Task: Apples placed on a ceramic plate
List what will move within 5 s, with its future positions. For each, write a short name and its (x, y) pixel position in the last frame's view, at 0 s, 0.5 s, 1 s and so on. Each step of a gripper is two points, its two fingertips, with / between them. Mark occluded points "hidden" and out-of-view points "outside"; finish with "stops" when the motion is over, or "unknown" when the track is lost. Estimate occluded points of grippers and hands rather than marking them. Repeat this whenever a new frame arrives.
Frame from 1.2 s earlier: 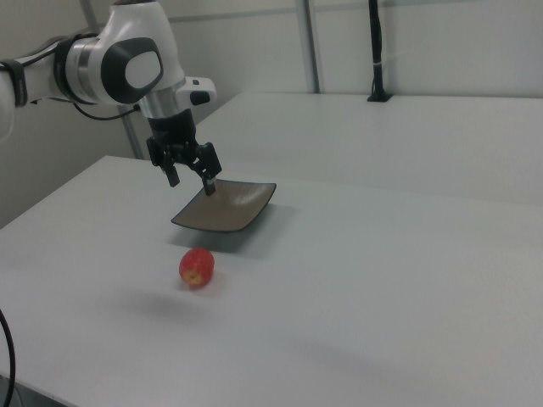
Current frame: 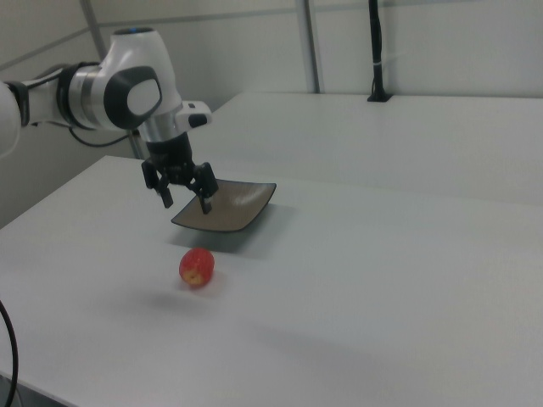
red apple: (197, 267) (197, 267) (196, 267) (194, 265) (195, 249) (206, 228) (225, 214) (222, 208) (219, 205) stops
gripper: (207, 212)/(172, 208) (206, 235)/(170, 233) (209, 252)/(174, 251) (207, 264)/(175, 265) (206, 250)/(182, 250) (216, 213)/(196, 208) (225, 209)/(203, 201) (229, 206)/(202, 198) (210, 216)/(178, 216) (202, 192)/(170, 185) (213, 188)/(181, 179)

